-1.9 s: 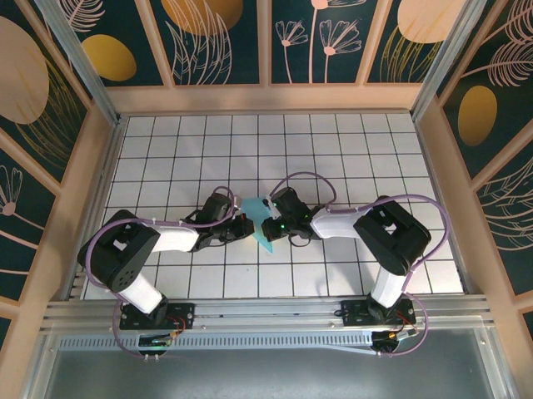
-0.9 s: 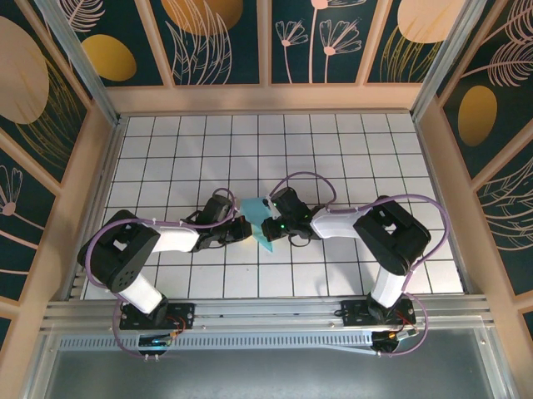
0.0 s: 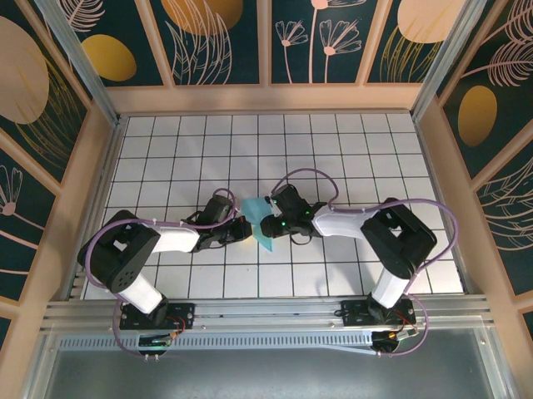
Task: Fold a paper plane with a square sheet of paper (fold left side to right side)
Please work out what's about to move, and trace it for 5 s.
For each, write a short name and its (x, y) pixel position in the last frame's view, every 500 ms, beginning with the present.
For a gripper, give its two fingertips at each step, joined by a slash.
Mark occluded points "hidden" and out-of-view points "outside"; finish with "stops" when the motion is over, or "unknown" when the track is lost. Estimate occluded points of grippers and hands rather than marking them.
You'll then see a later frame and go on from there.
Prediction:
robot's right gripper: (265, 228)/(271, 227) (270, 225)/(271, 225) (264, 247)/(265, 247) (266, 248)/(266, 248) (267, 249)/(267, 249) (267, 250)/(268, 250) (272, 255)/(273, 255) (264, 242)/(264, 242) stops

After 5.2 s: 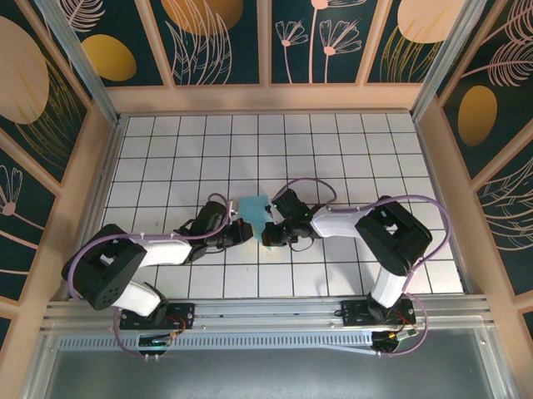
robot's left gripper: (253, 231)/(253, 231) (256, 231)/(256, 231) (255, 231)/(255, 231) (255, 231)/(255, 231) (243, 223)/(243, 223) (232, 215)/(232, 215) (249, 217)/(249, 217) (251, 227)/(251, 227) stops
robot's right gripper: (264, 243)/(265, 243) (265, 243)/(265, 243) (265, 243)/(265, 243) (265, 243)/(265, 243) (265, 243)/(265, 243) (265, 243)/(265, 243) (265, 243)/(265, 243) (264, 243)/(265, 243) (262, 242)/(262, 242) (255, 237)/(255, 237) (256, 239)/(257, 239)

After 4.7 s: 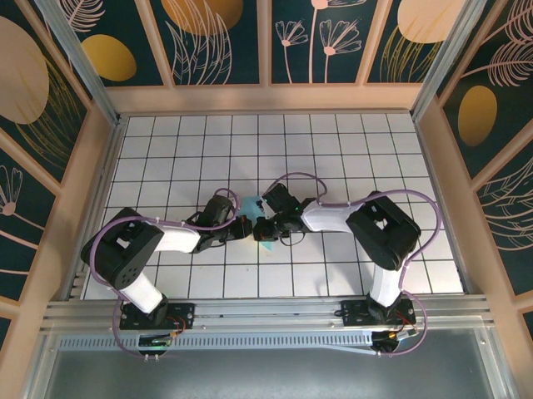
robot's left gripper: (251, 227)/(251, 227) (251, 227)/(251, 227) (251, 227)/(251, 227) (251, 227)/(251, 227) (245, 208)/(252, 206) (216, 213)/(231, 204) (223, 219)/(239, 209) (233, 213)/(246, 203) (242, 212)/(251, 204) (247, 205)/(249, 204) (247, 202)/(247, 202)
robot's right gripper: (256, 238)/(256, 238) (258, 241)/(258, 241) (266, 247)/(266, 247) (276, 250)/(278, 250) (269, 226)/(283, 223) (261, 227)/(273, 224) (264, 224)/(265, 224) (268, 219)/(268, 219) (269, 219)/(269, 219) (273, 219)/(273, 219) (278, 211)/(288, 210)

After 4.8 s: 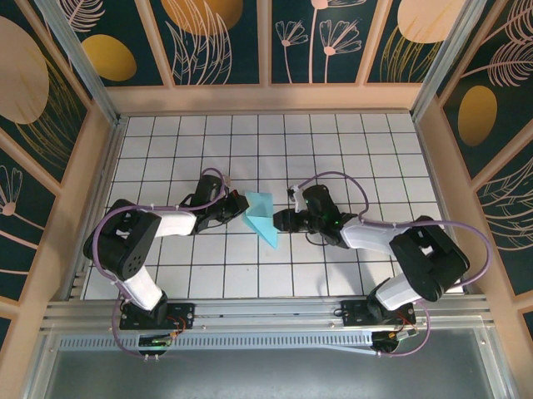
light blue paper: (261, 216) (261, 216) (261, 216) (261, 216) (261, 217) (261, 217) (259, 219) (256, 223) (253, 228) stops
robot's left gripper: (248, 204)/(248, 204) (247, 201)/(247, 201) (252, 204)/(252, 204) (252, 204)/(252, 204) (252, 204)/(252, 204) (229, 203)/(237, 194) (206, 207)/(216, 196) (212, 217)/(220, 208) (216, 220)/(224, 213) (231, 229)/(238, 224) (244, 228)/(251, 222)
robot's right gripper: (273, 219)/(280, 218) (275, 207)/(285, 205) (261, 233)/(275, 227) (263, 236)/(273, 232) (267, 234)/(271, 232) (269, 233)/(270, 233) (270, 237)/(270, 237) (268, 239)/(268, 239) (263, 243)/(263, 243) stops

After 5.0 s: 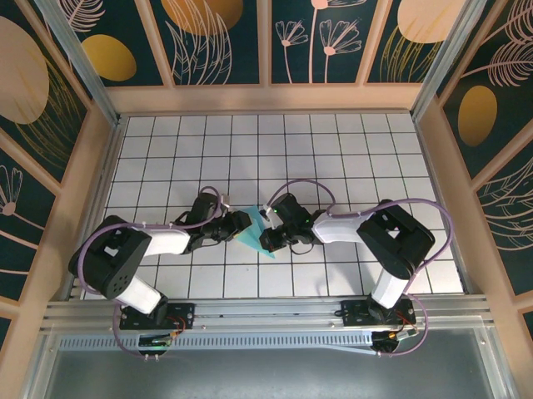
robot's right gripper: (262, 244)/(262, 244) (262, 244)/(262, 244) (262, 243)/(263, 243) (260, 237)/(264, 236) (263, 227)/(268, 226) (260, 231)/(265, 231) (260, 232)/(263, 232) (263, 232)/(263, 232) (265, 230)/(265, 230) stops

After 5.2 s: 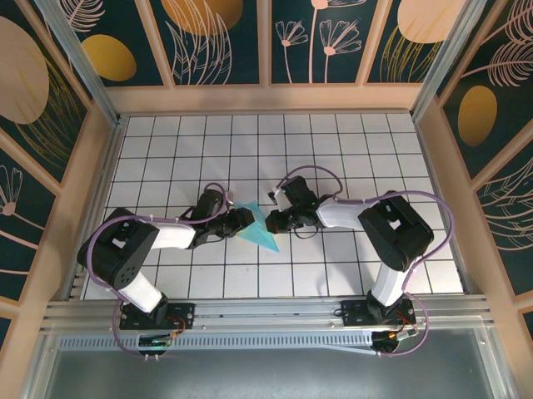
robot's right gripper: (267, 227)/(267, 227) (268, 228)/(268, 228) (268, 228)/(268, 228) (266, 228)/(266, 228) (266, 228)/(266, 228) (265, 228)/(265, 228) (265, 228)/(265, 227) (264, 222)/(268, 221) (269, 228)/(269, 228) (264, 240)/(264, 240) (265, 243)/(265, 243)

